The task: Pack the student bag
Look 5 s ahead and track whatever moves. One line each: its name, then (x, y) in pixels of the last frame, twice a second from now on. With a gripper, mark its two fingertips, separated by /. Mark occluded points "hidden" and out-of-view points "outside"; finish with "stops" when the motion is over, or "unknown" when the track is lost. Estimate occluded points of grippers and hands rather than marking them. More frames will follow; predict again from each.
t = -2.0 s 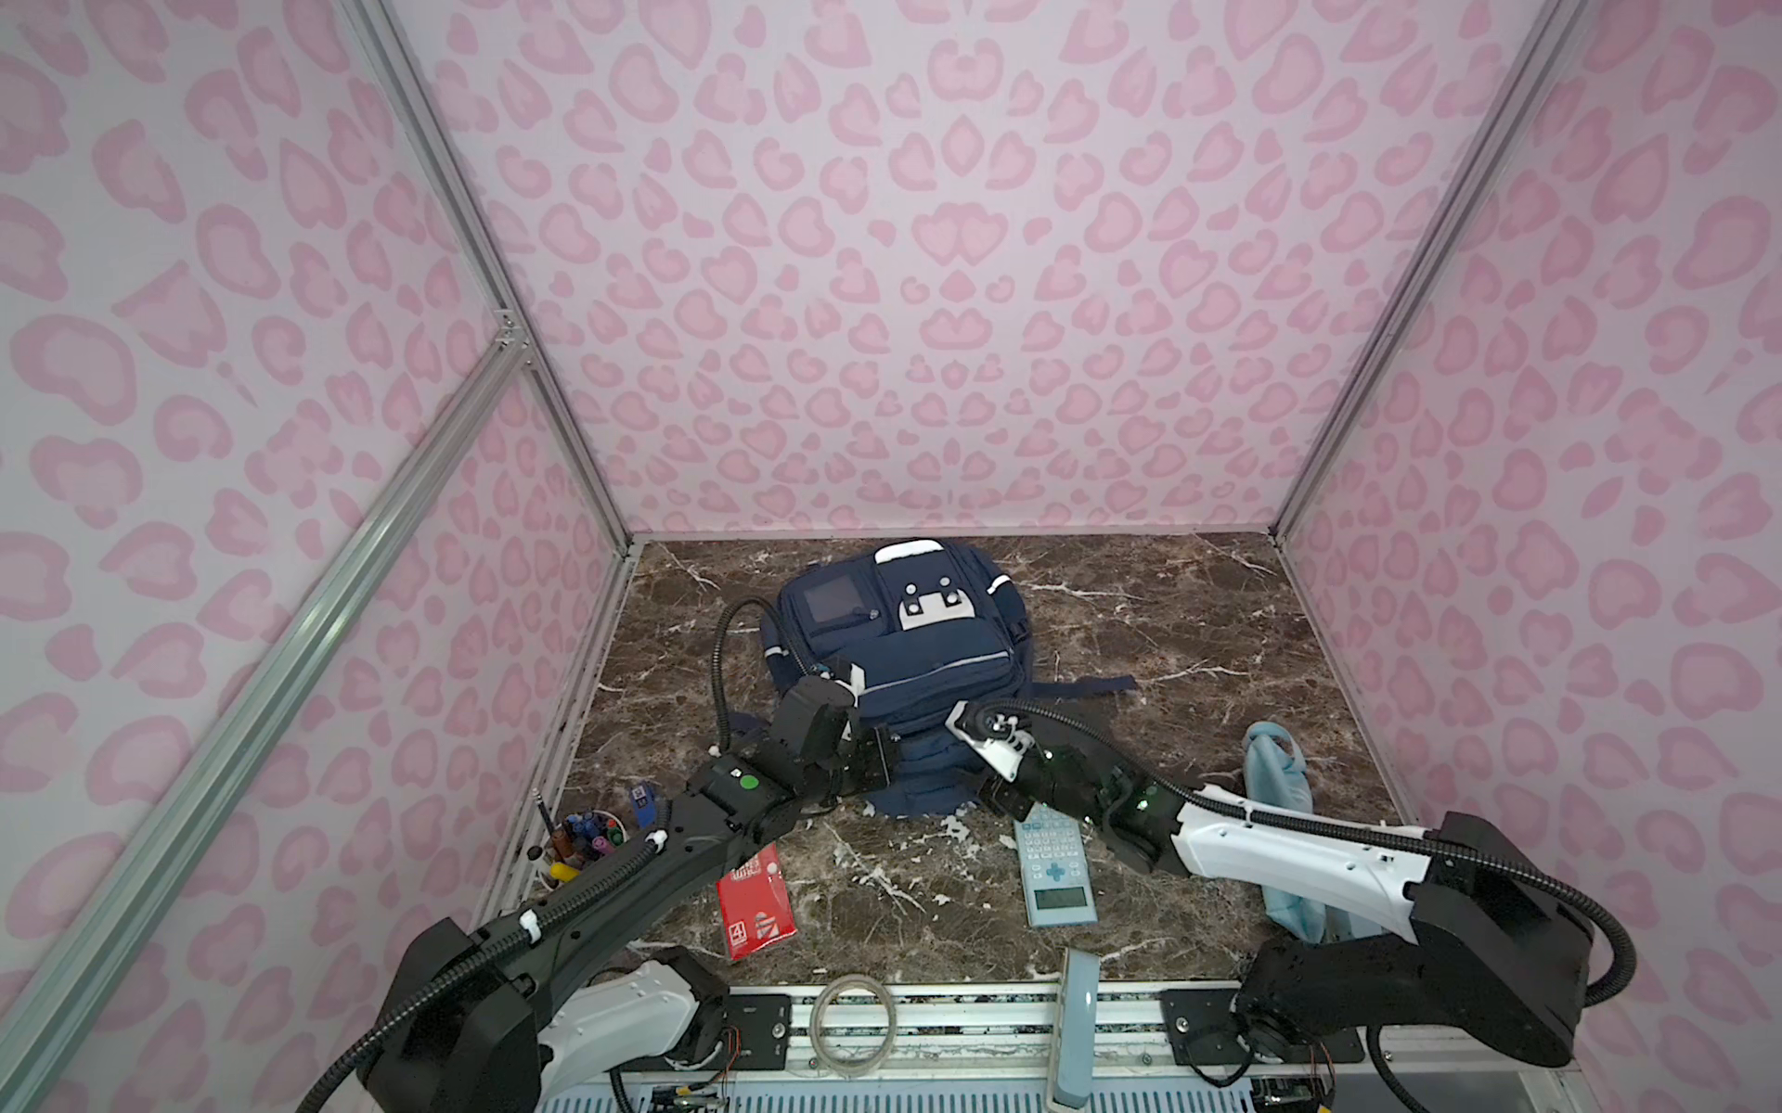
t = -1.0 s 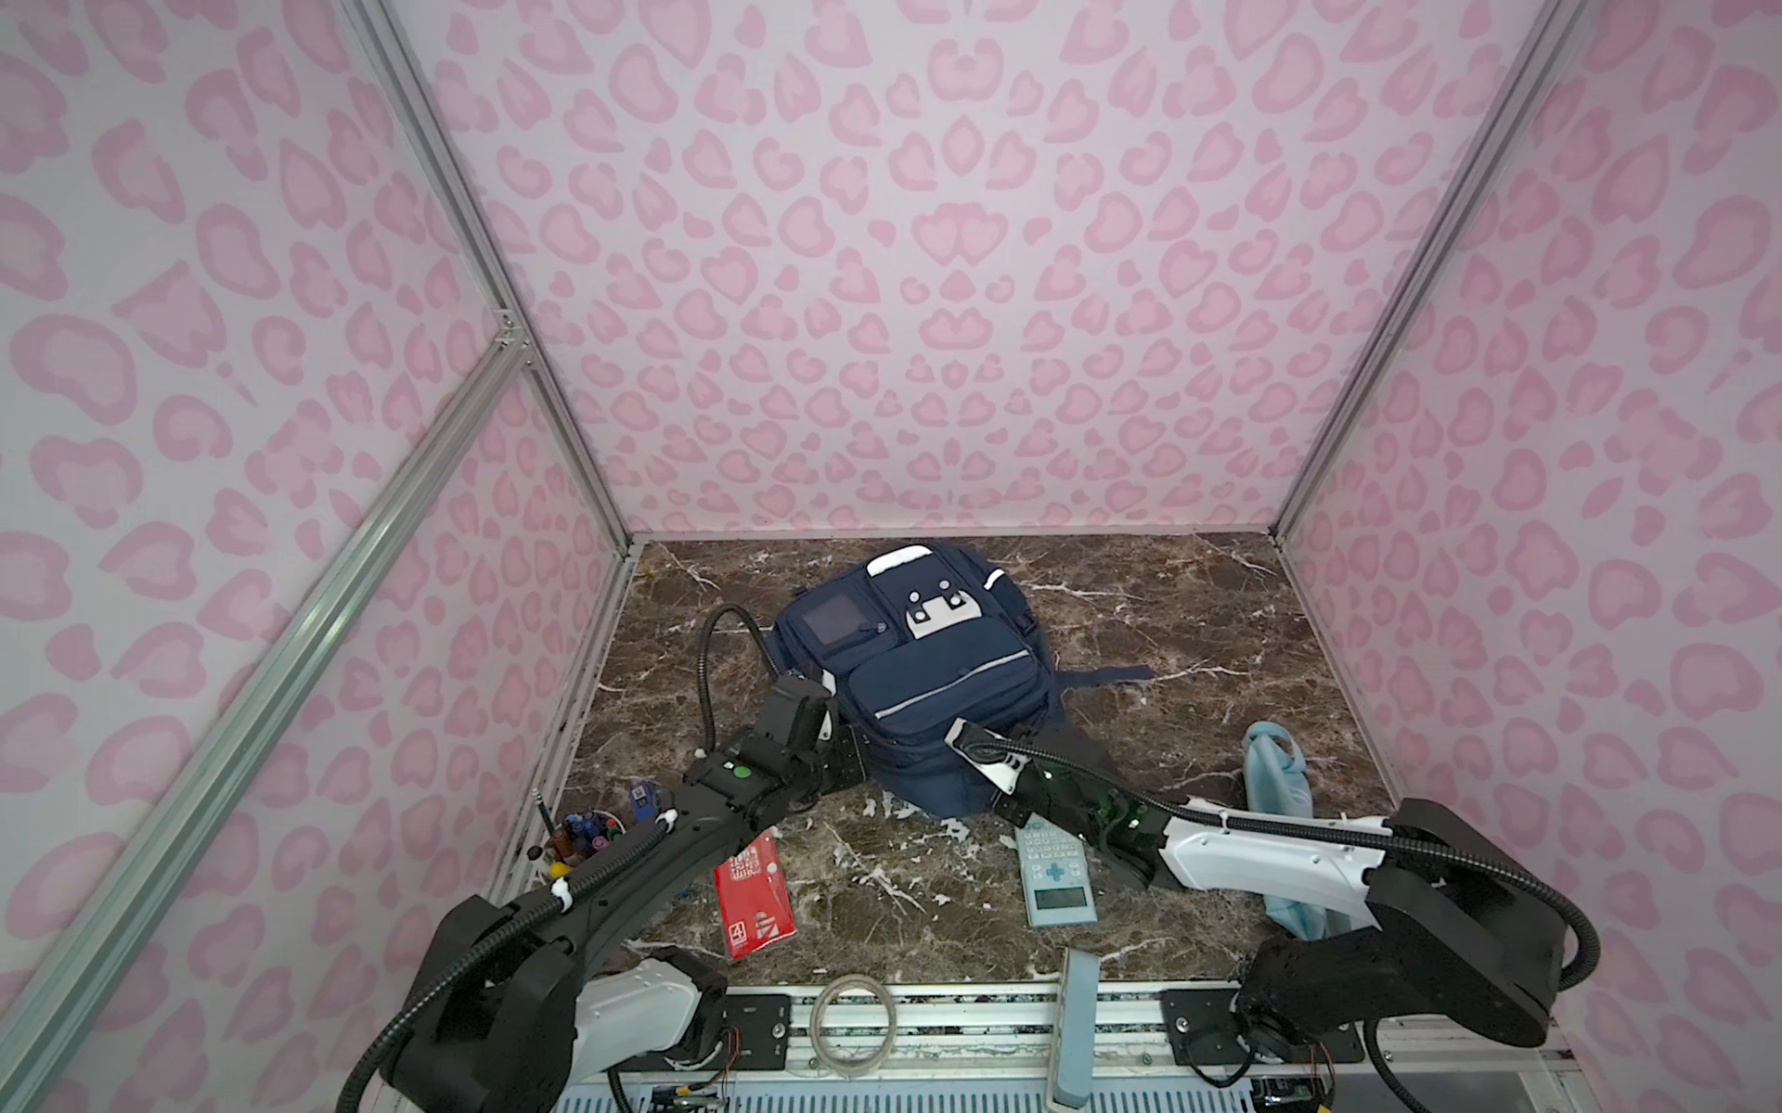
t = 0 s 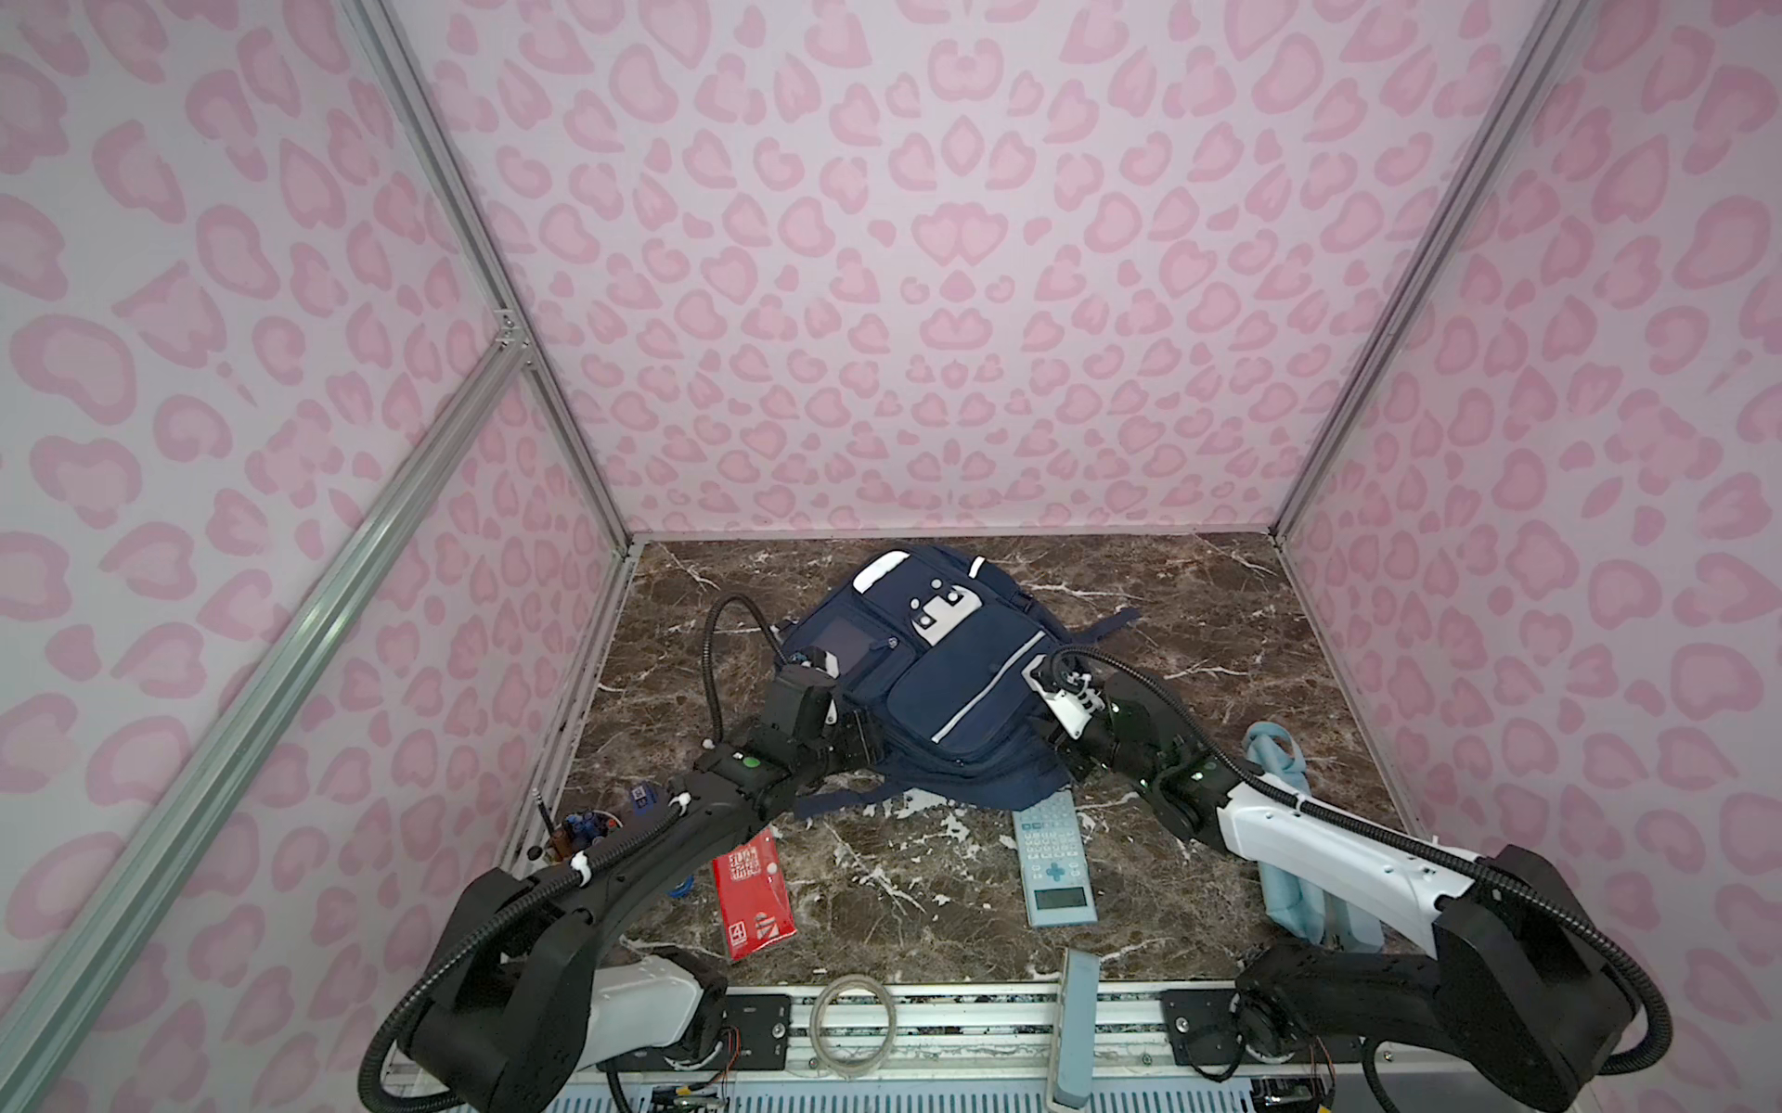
light blue fabric pouch: (1286, 829) (1286, 829) (1285, 829) (1267, 817) (1231, 794) (1203, 782) (1123, 759) (966, 701) hidden hidden hidden
left gripper: (877, 735)/(880, 751) (899, 729)/(899, 768) (985, 725)/(975, 759) (1035, 704)/(1019, 725) (1006, 683)/(997, 696) (988, 671)/(983, 684) (967, 635)/(964, 649) (947, 595)/(944, 609) (937, 587)/(935, 601) (933, 595)/(933, 609) (937, 609)/(937, 623)
right gripper: (1047, 712)/(1041, 723) (1105, 690)/(1105, 732) (1183, 717)/(1192, 746) (1207, 732)/(1223, 743) (1180, 723)/(1191, 734) (1158, 729)/(1169, 740) (1107, 706)/(1108, 719) (986, 640)/(983, 654) (956, 646)/(950, 664) (969, 668)/(961, 690) (958, 692)/(950, 712)

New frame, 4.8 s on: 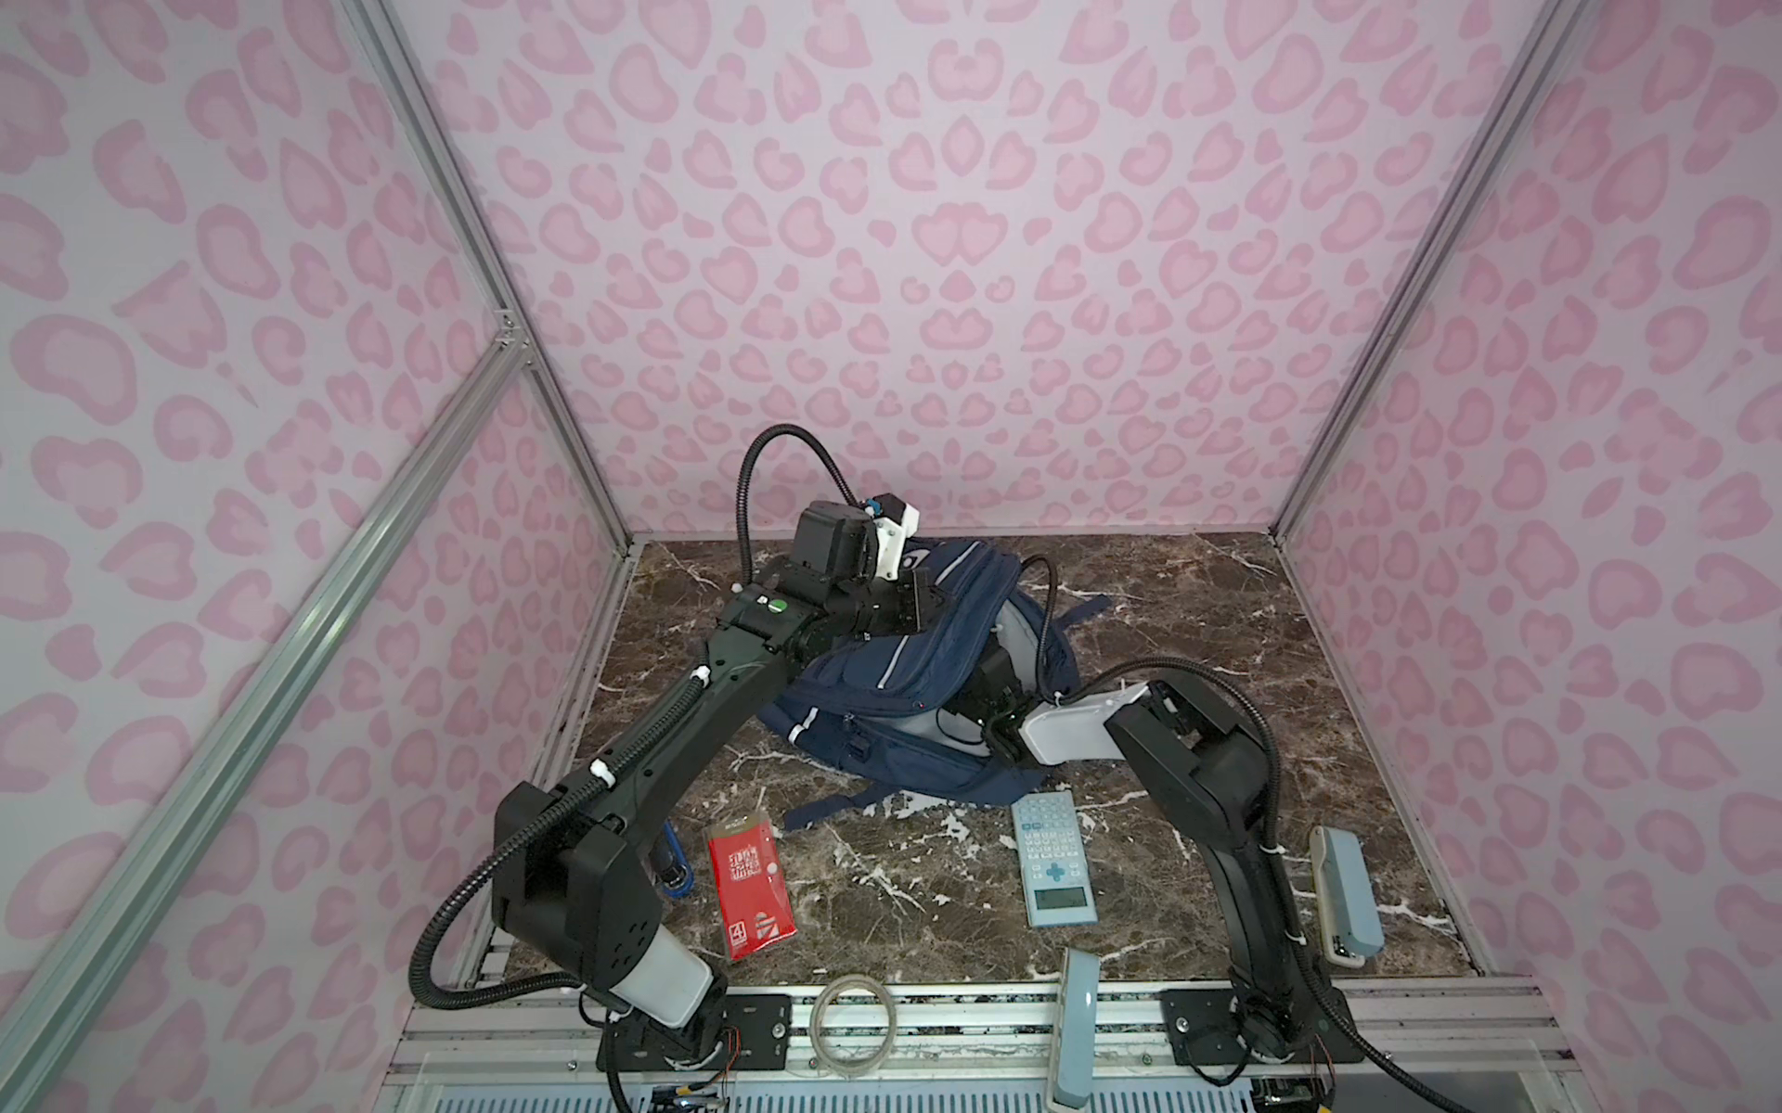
flat red packet: (752, 888) (752, 888) (752, 888) (752, 888) (754, 886) (766, 877) (791, 865) (795, 866) (800, 870) (799, 866) (813, 864)
left gripper: (933, 595)/(933, 609) (944, 629)/(944, 643) (927, 648)/(927, 676) (880, 703)/(877, 739) (806, 794)/(797, 826) (799, 813)/(784, 838) (811, 809)/(797, 835) (812, 810)/(800, 837) (807, 826)/(793, 849) stops
right gripper: (947, 687)/(938, 707) (975, 698)/(966, 721) (1020, 733)/(1013, 768) (1042, 769)/(1041, 811) (1016, 806)/(1026, 847) (930, 840)/(949, 878) (845, 853)/(865, 884) (818, 828)/(828, 858) (826, 837)/(833, 863) (821, 834)/(829, 857) (834, 824)/(841, 848)

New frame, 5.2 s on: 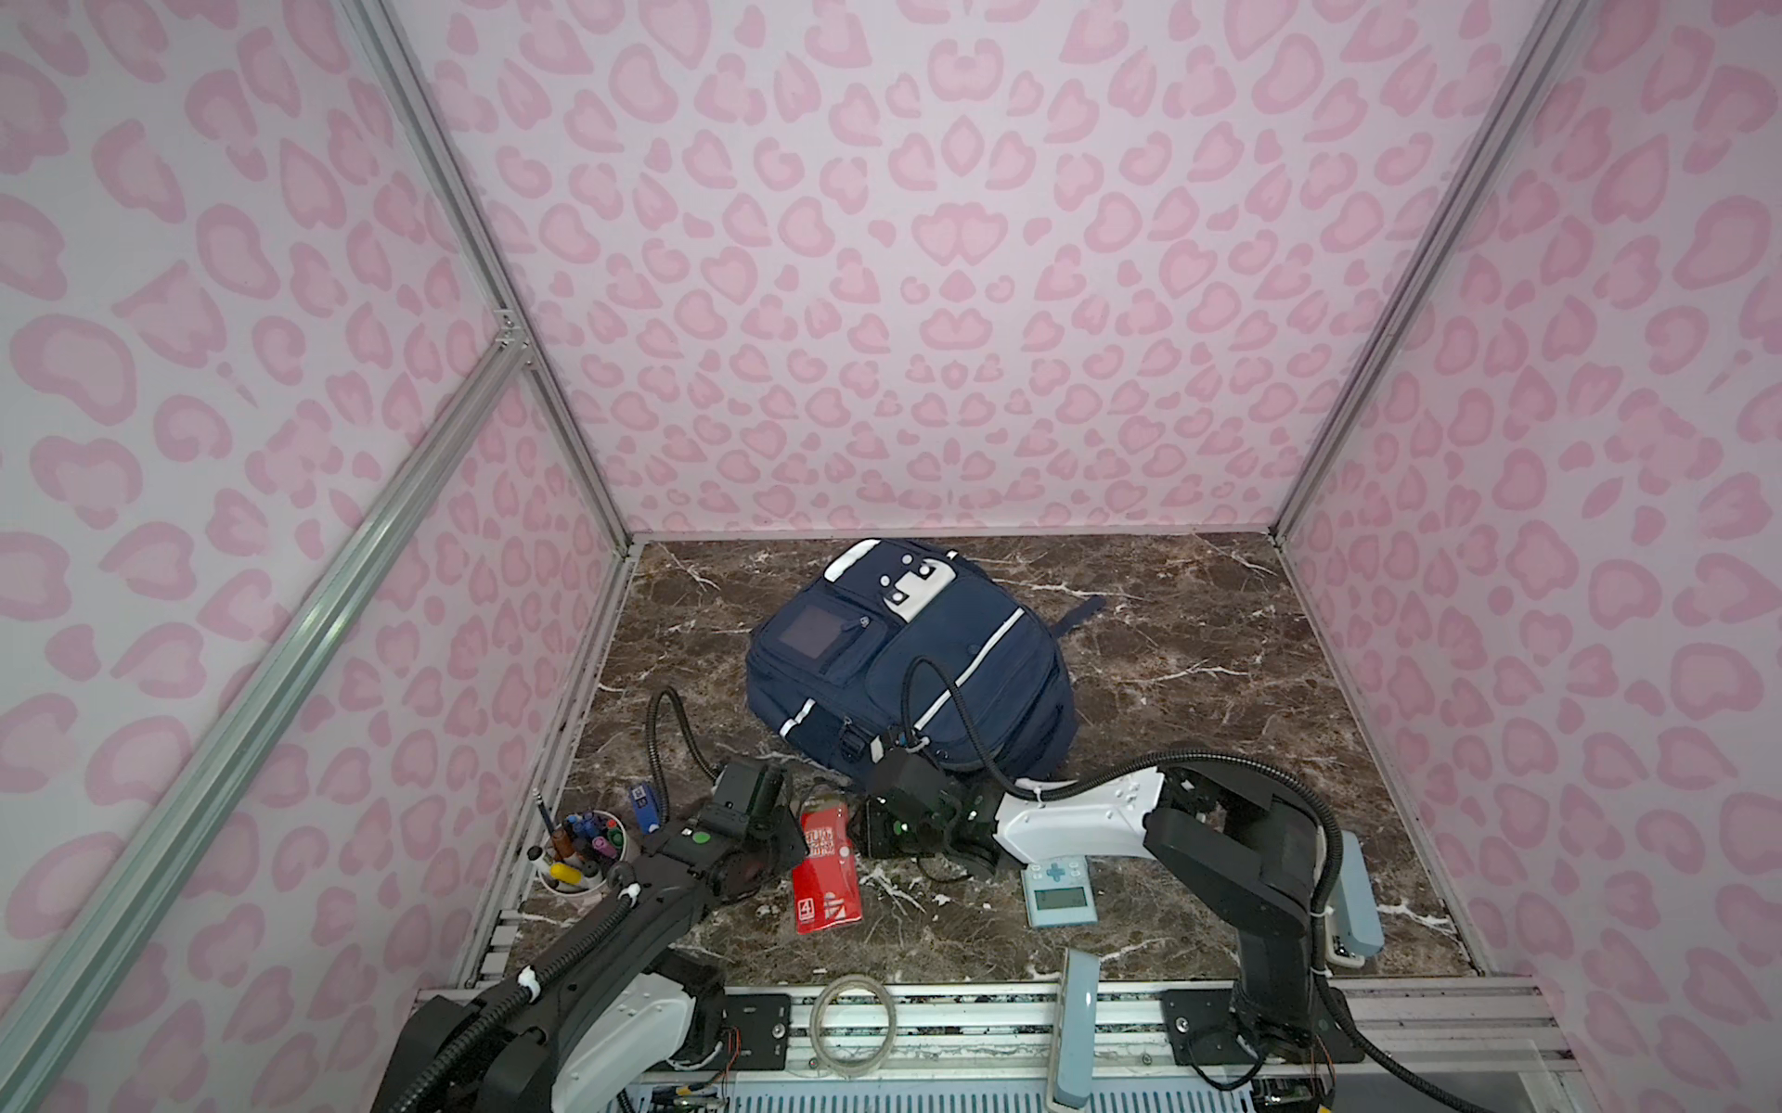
flat red packet: (824, 865) (836, 863) (885, 859) (976, 831) (1099, 742) (1110, 718) (1045, 708) (975, 699) hidden hidden hidden
left gripper: (807, 838)/(796, 863) (809, 838)/(798, 869) (822, 790)/(817, 824) (869, 714)/(869, 750) (995, 682)/(984, 715) (1021, 676)/(1008, 698) (985, 638)/(979, 654) (966, 620)/(963, 637) (970, 627)/(969, 647) (944, 636)/(949, 665) (871, 671)/(874, 696)
right gripper: (846, 821)/(852, 846) (839, 831)/(846, 848) (880, 835)/(887, 849) (970, 812)/(976, 826) (1093, 729)/(1098, 743) (1106, 706)/(1109, 720) (1050, 692)/(1052, 707) (996, 680)/(996, 697) (1013, 696)/(1013, 727) (1004, 747)/(1006, 785) (900, 746)/(905, 779)

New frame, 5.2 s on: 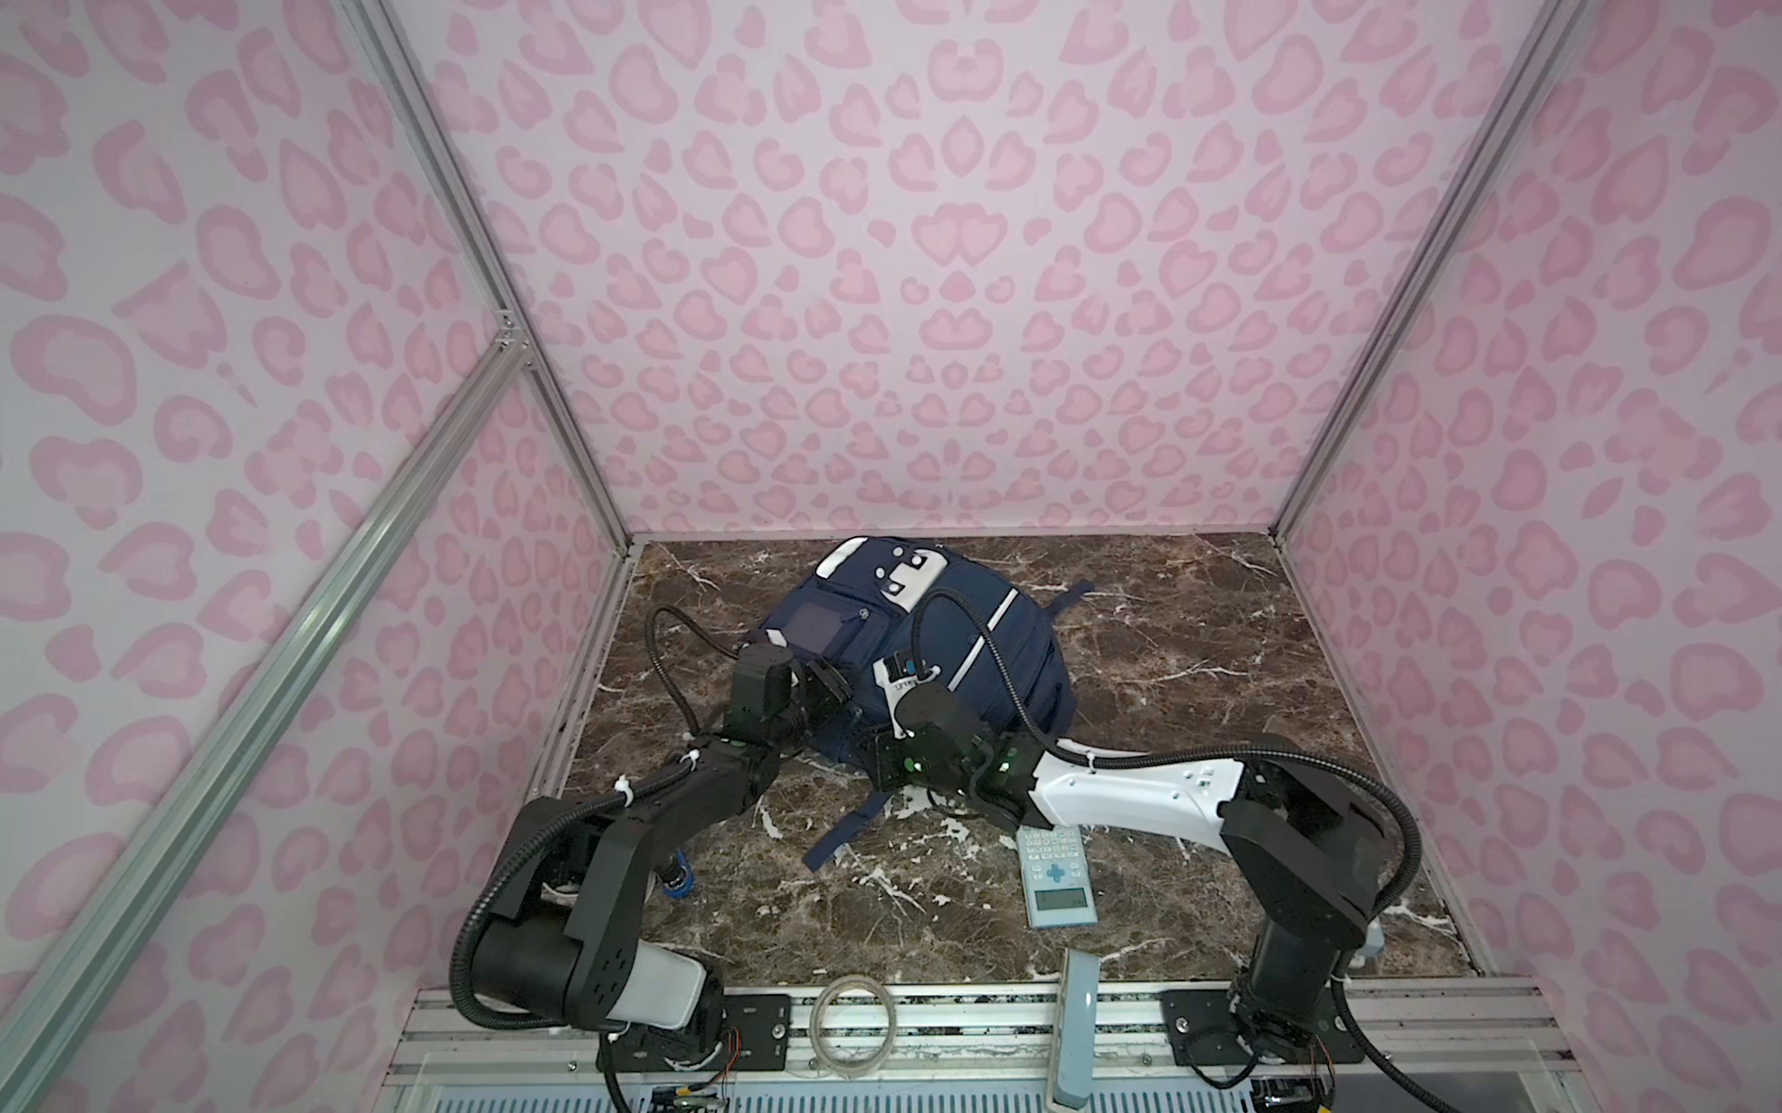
left gripper: (844, 684)/(846, 707) (838, 700)/(841, 715) (830, 704)/(836, 718) (835, 704)/(839, 718) (840, 671)/(844, 685) (859, 683)/(864, 697) (880, 718)/(885, 732) (852, 693)/(858, 710) (823, 669)/(831, 688) (845, 714)/(852, 733) (855, 719)/(860, 736)
right gripper: (860, 743)/(866, 774) (845, 727)/(848, 745) (872, 734)/(875, 748) (937, 749)/(940, 763) (964, 754)/(969, 768) (929, 753)/(935, 767) (938, 754)/(944, 768) (932, 750)/(938, 764) (926, 747)/(932, 761) (918, 741)/(923, 755) (981, 718)/(985, 731)

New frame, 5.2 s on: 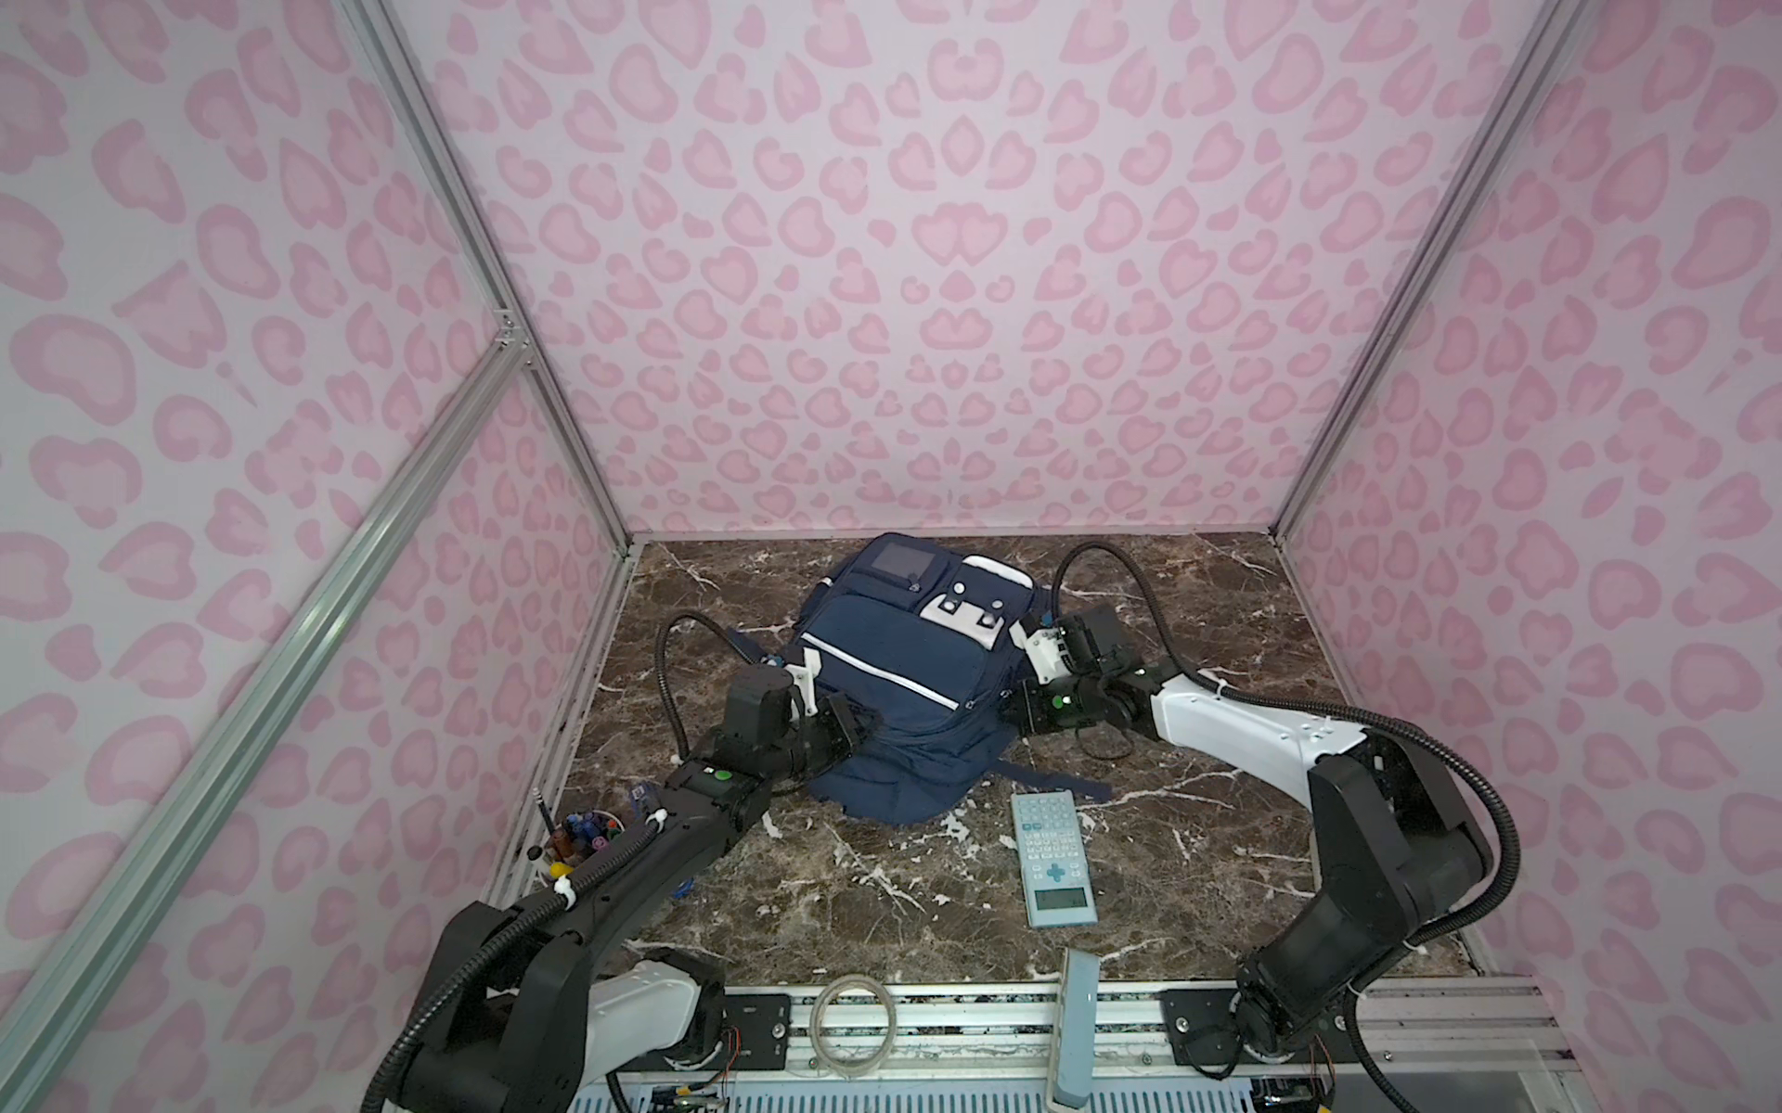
left gripper: (860, 721)/(863, 737) (866, 723)/(869, 737) (827, 715)/(830, 732) (830, 712)/(833, 729) (824, 701)/(827, 718) (841, 712)/(844, 737) (892, 736)/(895, 761) (907, 742)/(904, 761) (849, 728)/(851, 745) (879, 743)/(880, 760) (861, 731)/(863, 748)
right gripper: (1011, 707)/(1013, 721) (1047, 676)/(1050, 690) (1002, 690)/(997, 707) (941, 723)/(941, 740) (922, 721)/(922, 735) (910, 701)/(910, 715) (910, 699)/(910, 713) (911, 698)/(911, 712) (915, 693)/(915, 707) (910, 729)/(910, 743) (929, 739)/(929, 753)

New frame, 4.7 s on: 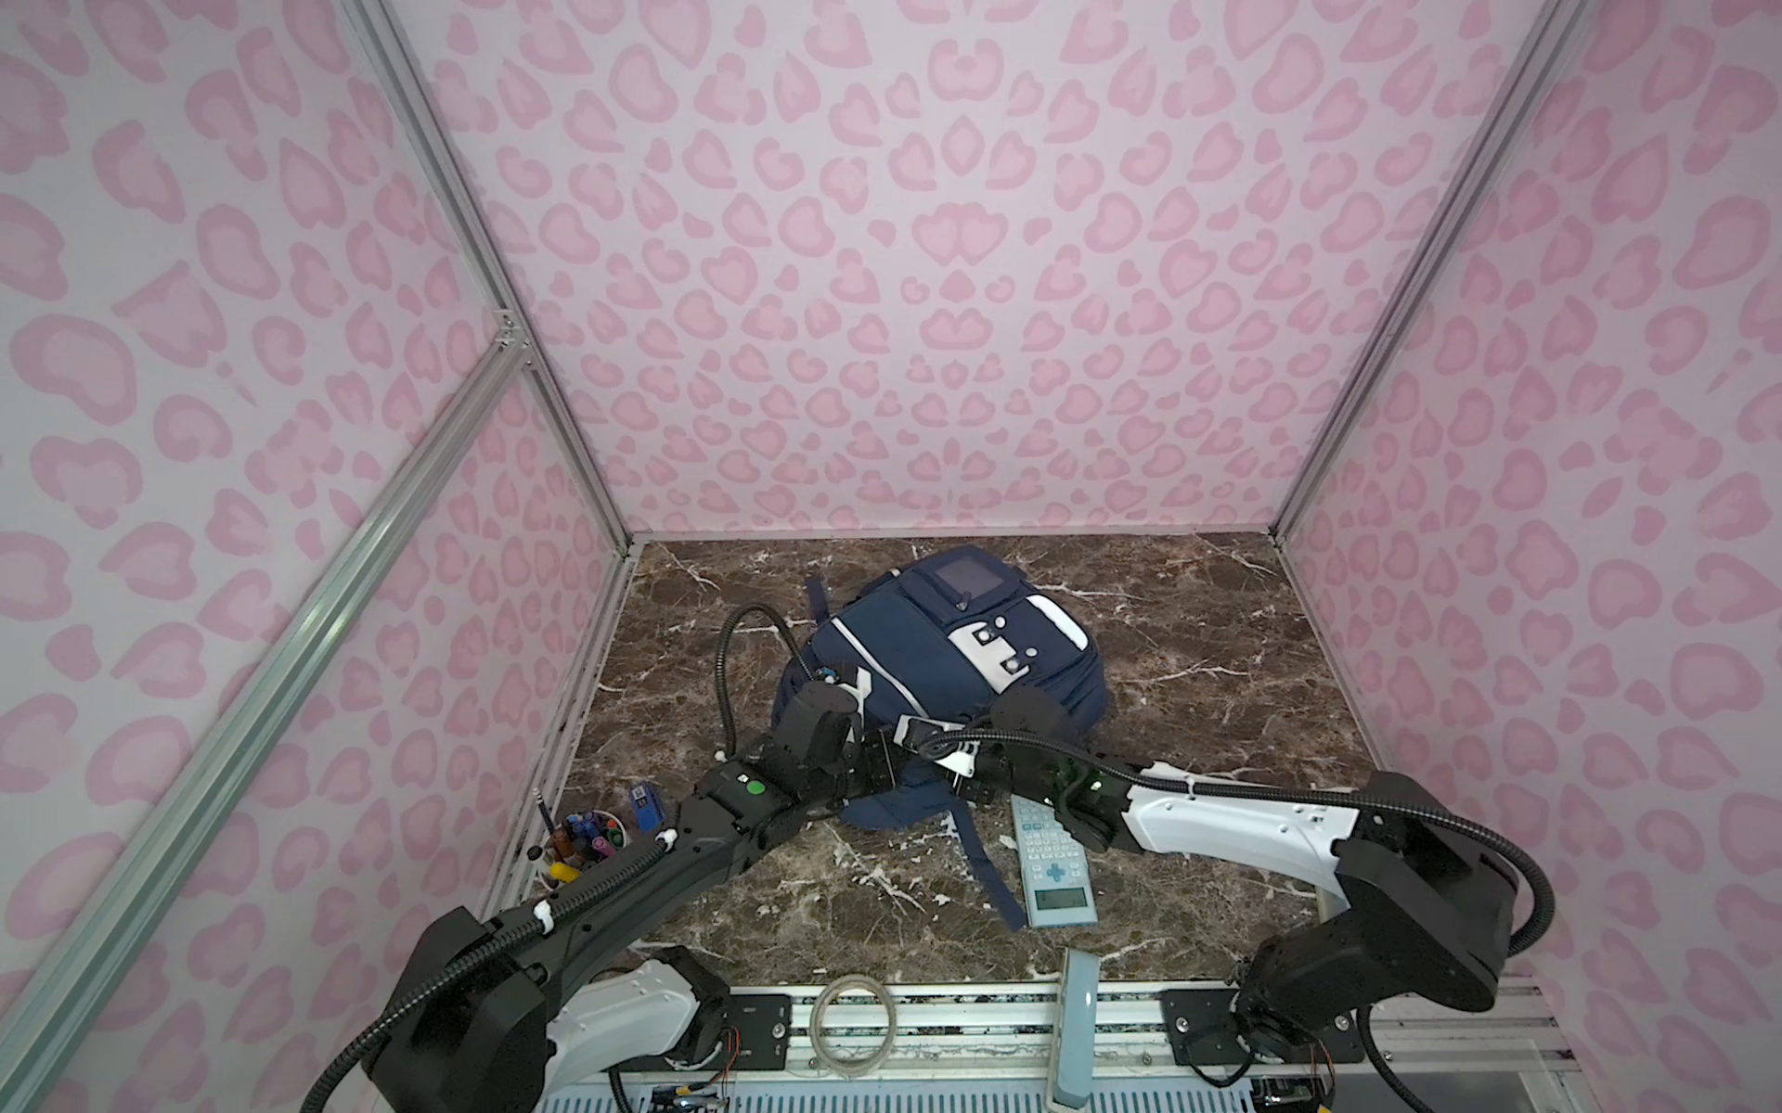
left gripper: (897, 751)/(897, 768) (838, 718)/(841, 735) (816, 740)/(819, 757) (828, 750)/(831, 768) (841, 760)/(844, 779) (840, 730)/(843, 747) (818, 747)/(820, 773) (890, 738)/(883, 776) (982, 717)/(967, 757) (1000, 718)/(983, 740) (969, 701)/(961, 718)
right gripper: (908, 746)/(908, 760) (944, 735)/(944, 748) (1008, 693)/(1005, 707) (938, 728)/(937, 743) (869, 762)/(869, 779) (961, 737)/(961, 751) (971, 714)/(971, 728) (1014, 700)/(1015, 729) (1066, 720)/(1069, 763) (1065, 805)/(1069, 845) (1044, 815)/(1052, 849)

